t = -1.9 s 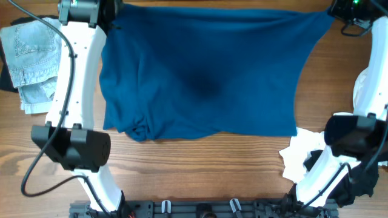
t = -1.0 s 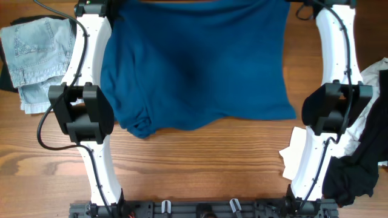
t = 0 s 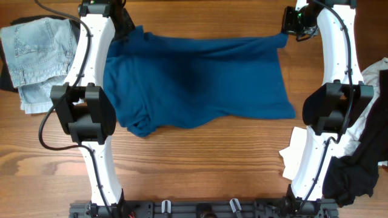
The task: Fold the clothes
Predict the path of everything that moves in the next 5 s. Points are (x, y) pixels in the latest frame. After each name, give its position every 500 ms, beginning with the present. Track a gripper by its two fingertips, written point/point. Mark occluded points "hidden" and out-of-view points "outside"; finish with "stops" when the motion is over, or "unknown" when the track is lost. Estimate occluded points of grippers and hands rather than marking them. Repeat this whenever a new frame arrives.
robot's left gripper: (119, 33)/(119, 33) (123, 56)/(123, 56) (124, 65)/(124, 65) (125, 65)/(125, 65) (135, 77)/(135, 77) (122, 64)/(131, 58) (119, 73)/(121, 71) (121, 74)/(123, 73) (120, 74)/(123, 71) (123, 73)/(126, 70) (124, 74)/(128, 71)
robot's right gripper: (285, 31)/(286, 31) (285, 41)/(285, 41) (285, 56)/(285, 57) (281, 60)/(282, 60) (274, 53)/(284, 56) (264, 55)/(284, 61) (267, 52)/(274, 54) (259, 69)/(262, 70) (254, 73)/(255, 74) (248, 61)/(260, 63) (249, 67)/(262, 71)

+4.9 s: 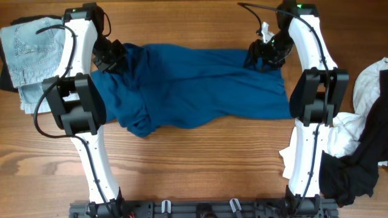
robot's left gripper: (124, 73)/(128, 70) (124, 74)/(128, 71) (128, 72)/(128, 72) (128, 91)/(145, 78) (136, 68)/(136, 68) (154, 75)/(154, 75) (148, 137)/(152, 136) (150, 157)/(155, 155) (138, 136)/(141, 134) (113, 125)/(116, 122) (113, 125)/(116, 122)
robot's right gripper: (245, 66)/(259, 70) (243, 74)/(257, 79) (237, 72)/(251, 76) (254, 66)/(269, 74) (263, 52)/(273, 57) (266, 42)/(285, 44) (248, 107)/(271, 111) (253, 114)/(273, 125) (259, 113)/(277, 126) (265, 112)/(287, 128) (275, 108)/(284, 117)

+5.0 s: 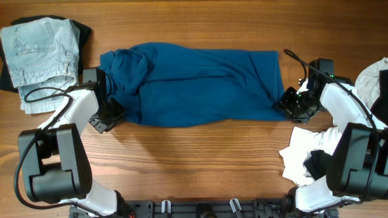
blue shirt: (189, 85) (189, 85) (189, 87) (189, 87) (190, 85) (189, 84) (189, 84) (188, 84) (188, 84) (187, 85) (183, 92)
robot's left gripper: (113, 125)/(116, 122) (112, 126)/(116, 122) (114, 124)/(114, 124) (113, 121)/(130, 105) (118, 107)/(127, 99) (128, 108)/(128, 108) (145, 122)/(162, 113) (135, 116)/(151, 107) (145, 110)/(145, 110) (136, 110)/(136, 110) (129, 122)/(129, 122)
robot's right gripper: (275, 108)/(284, 117) (278, 115)/(279, 116) (279, 122)/(279, 122) (282, 118)/(282, 118) (282, 119)/(282, 119) (282, 120)/(282, 120) (282, 119)/(282, 119) (281, 119)/(281, 119) (280, 120)/(281, 120) (282, 109)/(282, 110) (288, 103)/(288, 104)

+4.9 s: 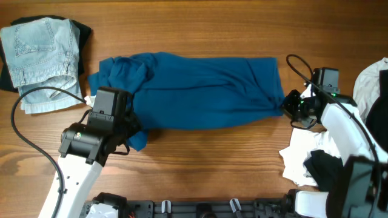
blue shirt: (183, 92) (183, 91) (182, 90) (179, 87) (178, 86) (176, 82) (177, 84) (178, 85) stops
robot's left gripper: (128, 123)/(128, 123) (129, 119)/(129, 119) (126, 112)/(126, 112) (132, 89)/(132, 89) (122, 88)/(122, 88) (115, 79)/(115, 79) (122, 89)/(122, 89) (124, 87)/(124, 87) (126, 88)/(126, 88) (127, 87)/(127, 87) (132, 77)/(132, 77)
robot's right gripper: (283, 109)/(284, 109) (292, 110)/(292, 110) (294, 115)/(294, 115) (298, 96)/(298, 96) (291, 98)/(291, 98) (299, 83)/(299, 84) (300, 81)/(301, 82) (285, 96)/(285, 96) (279, 88)/(279, 89) (271, 70)/(280, 82) (275, 66)/(279, 76)

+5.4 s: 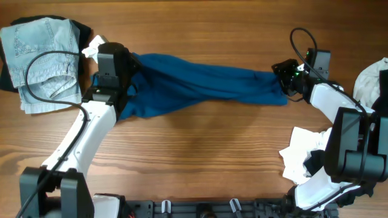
blue shirt: (180, 84) (179, 85) (179, 86) (179, 86) (179, 86) (179, 86) (179, 87) (184, 90) (192, 94) stops
robot's left gripper: (124, 56)/(124, 56) (137, 74)/(141, 70) (138, 81)/(144, 76) (137, 85)/(144, 79) (137, 87)/(145, 80) (136, 88)/(146, 80) (136, 90)/(146, 82) (135, 92)/(146, 83) (137, 93)/(148, 84) stops
robot's right gripper: (273, 67)/(279, 79) (267, 60)/(280, 80) (268, 69)/(286, 87) (263, 96)/(282, 115) (266, 100)/(275, 112) (271, 97)/(281, 121) (275, 94)/(279, 109) (279, 97)/(279, 97) (306, 104)/(306, 105) (315, 92)/(327, 102) (286, 79)/(298, 101)

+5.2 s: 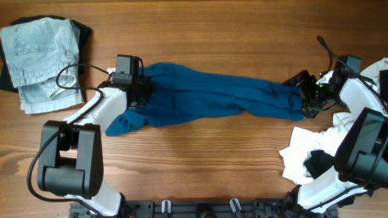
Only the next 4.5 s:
blue shirt: (193, 97) (193, 97) (193, 98) (194, 99) (194, 100) (194, 100) (194, 100) (194, 100) (197, 99) (205, 97)
robot's left gripper: (137, 95)/(149, 85) (136, 95)/(150, 84) (135, 96)/(151, 83) (135, 97)/(152, 83) (135, 96)/(153, 82) (137, 96)/(155, 81) (138, 97)/(156, 81) (138, 97)/(156, 81) (139, 97)/(159, 80) (158, 94)/(167, 85)
robot's right gripper: (284, 85)/(296, 108) (310, 91)/(318, 114) (284, 96)/(290, 120) (292, 93)/(294, 118) (305, 97)/(307, 118) (312, 80)/(312, 95) (307, 98)/(321, 120) (286, 101)/(290, 104) (293, 99)/(294, 99) (312, 83)/(313, 83)

